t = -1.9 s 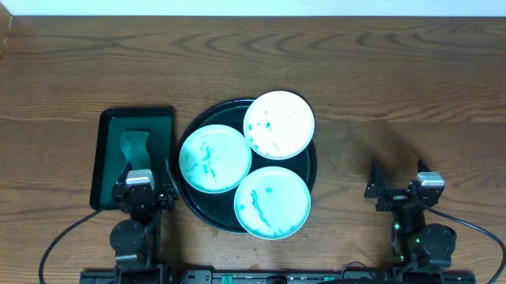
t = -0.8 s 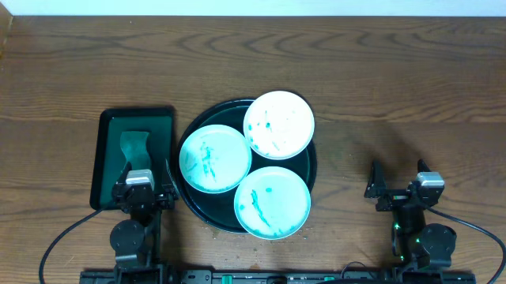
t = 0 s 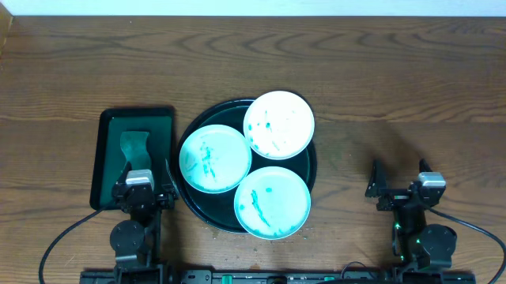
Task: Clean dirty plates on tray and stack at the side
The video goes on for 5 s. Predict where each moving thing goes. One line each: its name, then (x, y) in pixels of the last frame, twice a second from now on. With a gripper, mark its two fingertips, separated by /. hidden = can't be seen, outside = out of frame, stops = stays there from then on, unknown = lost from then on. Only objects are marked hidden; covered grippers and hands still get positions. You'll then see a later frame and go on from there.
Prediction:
robot's left gripper: (134, 162)/(167, 162) (133, 157)/(168, 158) (129, 130)/(164, 131) (150, 132)/(180, 131) (110, 145)/(141, 133) (102, 148)/(133, 135) (102, 148)/(133, 134) (112, 153)/(141, 143) (117, 158)/(140, 151) (137, 155)/(144, 153) (135, 151)/(137, 151)
robot's right gripper: (377, 160)/(418, 160) (368, 153)/(410, 147) (362, 119)/(401, 117) (319, 115)/(341, 115) (247, 132)/(260, 130) (245, 156)/(252, 155) (246, 158)/(247, 158) stops

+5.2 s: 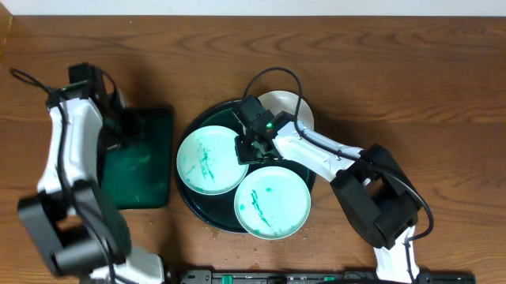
mint green plate: (272, 203) (272, 203) (272, 203) (273, 201) (277, 198) (277, 197) stops
green sponge: (133, 144) (186, 150) (209, 159) (217, 161) (211, 170) (214, 157) (211, 154) (216, 158) (182, 153) (138, 144) (127, 148)
robot's left gripper: (138, 137)/(140, 136) (199, 158)/(201, 157) (214, 159)/(216, 159) (207, 160)/(209, 159) (207, 180)/(210, 179) (219, 158)/(221, 157) (195, 176)/(197, 176) (223, 166)/(225, 166) (185, 166)/(187, 166) (135, 141)/(138, 140) (118, 144)/(120, 143)
robot's right gripper: (245, 157)/(245, 157) (245, 157)/(245, 157) (245, 157)/(245, 157) (245, 157)/(245, 157) (245, 156)/(245, 156) (245, 156)/(245, 156) (245, 156)/(245, 156) (244, 157)/(244, 157) (244, 157)/(244, 157) (245, 158)/(245, 158) (238, 138)/(238, 138)

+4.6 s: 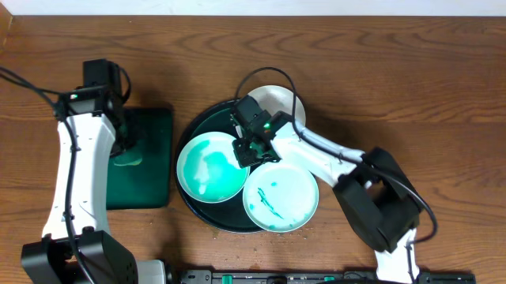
mint green plate: (213, 167) (215, 150) (217, 133) (219, 131) (249, 122) (294, 106) (324, 120) (352, 137) (356, 140) stops
robot's right gripper: (245, 157)/(245, 157) (240, 134)/(240, 134) (236, 123)/(236, 123) (236, 120)/(236, 120) (229, 132)/(229, 132) (326, 95)/(326, 95) (397, 124)/(397, 124) (381, 138)/(396, 144) (326, 94)/(343, 95) (297, 111)/(306, 111) (291, 114)/(291, 114)

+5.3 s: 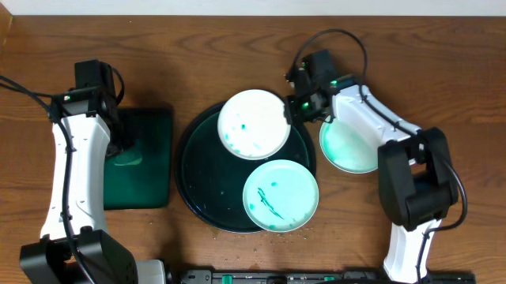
white plate: (254, 125) (234, 143) (226, 147) stops
green sponge: (128, 148) (150, 141) (192, 139) (214, 148) (221, 149) (214, 144) (220, 151) (210, 138) (224, 153) (202, 144) (177, 133)
robot's left gripper: (122, 143)/(125, 142) (145, 139)/(147, 138) (194, 133)/(197, 132) (214, 150)/(216, 150) (232, 151)/(234, 151) (200, 145)/(202, 145) (237, 150)/(239, 150) (211, 139)/(213, 139) (227, 158)/(229, 158) (220, 140)/(222, 140) (175, 133)/(177, 133)
robot's right gripper: (284, 115)/(284, 115) (260, 138)/(260, 138) (257, 141)/(257, 141) stops

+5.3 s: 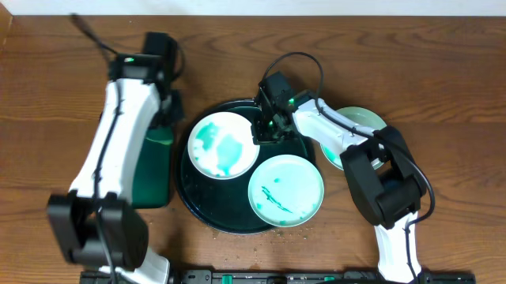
white plate: (224, 145) (222, 144) (233, 121) (244, 112) (245, 113) (246, 114) (248, 117) (249, 120) (265, 119) (304, 113) (343, 106)
green sponge: (161, 126) (129, 127) stops
robot's left gripper: (158, 121)/(161, 120) (126, 121)/(128, 120) stops
robot's right gripper: (256, 141)/(256, 141) (251, 129)/(251, 129) (257, 111)/(257, 111) (264, 107)/(264, 107) (262, 112)/(262, 112) (274, 104)/(274, 104) (263, 115)/(263, 115) (270, 115)/(270, 115) (296, 101)/(296, 101) (336, 96)/(336, 96) (381, 111)/(381, 111)

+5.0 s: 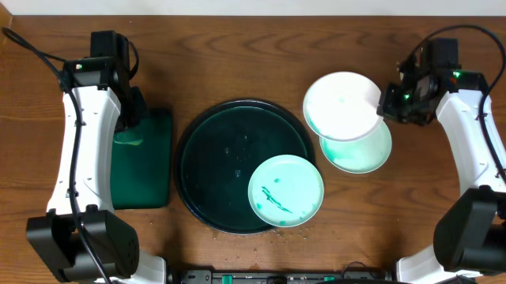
white plate: (343, 106) (355, 131) (356, 140) stops
mint green plate: (285, 191) (285, 191) (285, 191) (285, 191) (283, 190) (255, 157) (244, 150) (239, 151) (233, 151) stops
green sponge: (129, 127) (129, 127) (129, 127) (129, 127) (129, 127) (131, 127) (155, 134) (185, 143) (214, 151) (223, 153) (229, 154)
robot's left gripper: (125, 121)/(128, 120) (125, 121)/(128, 120) (125, 121)/(128, 120) (125, 121)/(128, 120) (125, 121)/(128, 120) (127, 121)/(129, 120) (140, 123)/(143, 122) (190, 137)/(192, 137) (215, 153)/(218, 153) (243, 159)/(245, 159) (219, 157)/(221, 157)
robot's right gripper: (381, 111)/(381, 111) (390, 138)/(395, 140) (348, 140)/(362, 143) (316, 174)/(329, 173) (314, 177)/(314, 177) (287, 143)/(287, 143) (269, 154)/(269, 154) (267, 151)/(267, 151) stops

